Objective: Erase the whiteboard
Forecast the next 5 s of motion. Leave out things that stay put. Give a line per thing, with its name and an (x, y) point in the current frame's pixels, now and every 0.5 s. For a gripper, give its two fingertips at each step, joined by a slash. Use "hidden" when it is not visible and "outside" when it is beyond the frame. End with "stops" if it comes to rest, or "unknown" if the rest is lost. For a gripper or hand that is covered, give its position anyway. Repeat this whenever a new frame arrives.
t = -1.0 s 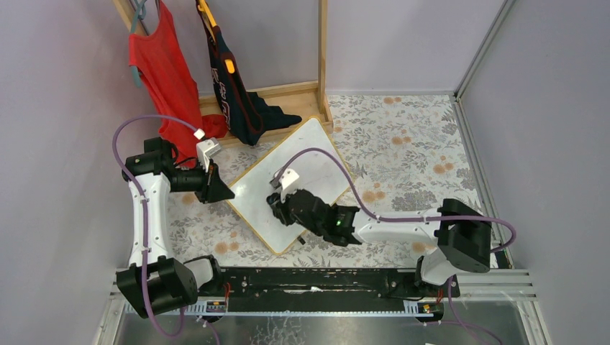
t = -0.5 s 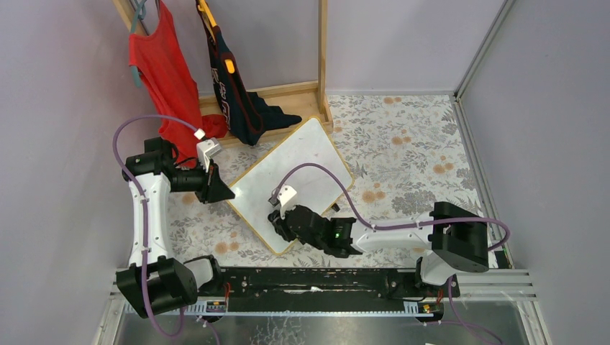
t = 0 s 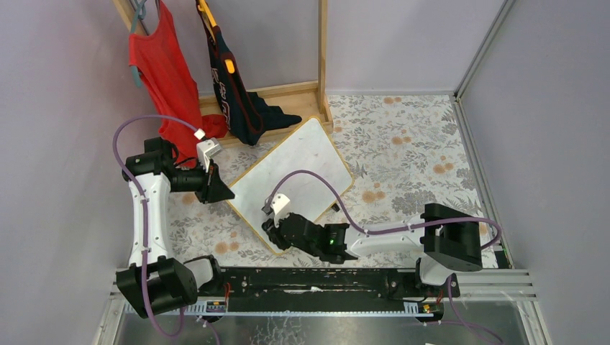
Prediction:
robot's left gripper: (235, 195)/(235, 196) (235, 194)/(235, 195) (235, 195)/(235, 196) (235, 195)/(236, 195) (235, 194)/(236, 195) (234, 193)/(235, 194) (230, 185)/(238, 193) (220, 159)/(233, 164) (200, 152)/(216, 151) (208, 177)/(223, 176) (214, 183)/(227, 182)
robot's right gripper: (267, 232)/(272, 228) (270, 227)/(275, 223) (310, 182)/(316, 179) (338, 167)/(345, 165) (342, 172)/(349, 170) (344, 175)/(351, 173) (346, 173)/(353, 171) (352, 172)/(358, 171) (378, 162)/(385, 162) (406, 155)/(413, 156) (414, 166)/(420, 169)

